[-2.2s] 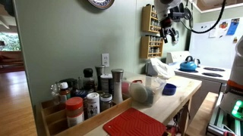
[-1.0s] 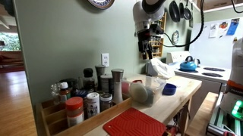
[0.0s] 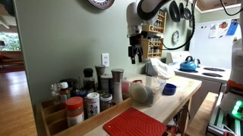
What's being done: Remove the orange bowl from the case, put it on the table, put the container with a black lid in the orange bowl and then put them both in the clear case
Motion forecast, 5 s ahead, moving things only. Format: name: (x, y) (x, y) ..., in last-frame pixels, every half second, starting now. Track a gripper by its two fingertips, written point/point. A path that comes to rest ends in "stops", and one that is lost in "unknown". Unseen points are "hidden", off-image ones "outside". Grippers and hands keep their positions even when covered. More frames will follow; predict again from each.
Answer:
small orange bowl: (125, 87) (125, 87) (125, 87) (125, 87) (125, 87) (125, 84) (125, 78) (129, 65) (134, 65) (141, 70) (142, 75)
gripper: (140, 62)/(134, 64) (133, 69)/(127, 73) (132, 75)/(126, 79) (132, 79)/(126, 83) (131, 82)/(127, 85) (128, 84)/(127, 85) (126, 75)/(126, 76) (132, 63)/(132, 63) (136, 63)/(136, 63) (146, 67)/(145, 67) (144, 76)/(144, 76)

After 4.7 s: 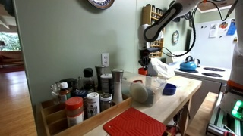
small orange bowl: (143, 72) (141, 76) (139, 80) stops
small container with black lid: (148, 80) (148, 80) (148, 80) (148, 80) (148, 80) (148, 80) (147, 73) (144, 69) (141, 71) (141, 73) (140, 75)
gripper: (146, 70)/(146, 70) (143, 77)/(143, 77) (145, 73)/(140, 74) (149, 71)/(141, 72) (152, 75)/(145, 76) (152, 78)/(148, 79) (152, 73)/(148, 74) (146, 66)/(142, 66) (144, 70)/(140, 71) (144, 71)/(140, 71) (143, 73)/(139, 74)

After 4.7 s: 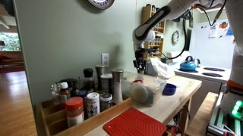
small orange bowl: (139, 80) (139, 80) (139, 80) (139, 80) (139, 80) (139, 80) (137, 80) (137, 80) (137, 79) (136, 75) (135, 64)
small container with black lid: (140, 74) (140, 75) (139, 76) (139, 77) (139, 77) (139, 77) (138, 76) (138, 76) (137, 76) (137, 71) (136, 61)
gripper: (143, 72)/(140, 72) (143, 72)/(138, 73) (144, 70)/(135, 71) (146, 72)/(136, 72) (147, 77)/(137, 77) (144, 81)/(135, 79) (143, 82)/(134, 80) (143, 82)/(133, 81) (141, 82)/(133, 81) (140, 77)/(133, 76) (140, 65)/(132, 64)

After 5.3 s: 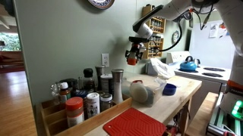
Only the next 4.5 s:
small orange bowl: (132, 61) (128, 67) (126, 71) (124, 75) (125, 80) (125, 85) (125, 86) stops
small container with black lid: (133, 58) (128, 63) (126, 67) (125, 71) (125, 76) (125, 80) stops
gripper: (136, 63)/(128, 62) (133, 68)/(123, 68) (132, 69)/(123, 68) (129, 76)/(120, 75) (129, 82)/(120, 81) (130, 84)/(121, 83) (130, 86)/(121, 85) (131, 82)/(119, 81) (131, 78)/(120, 77) (136, 69)/(124, 67)

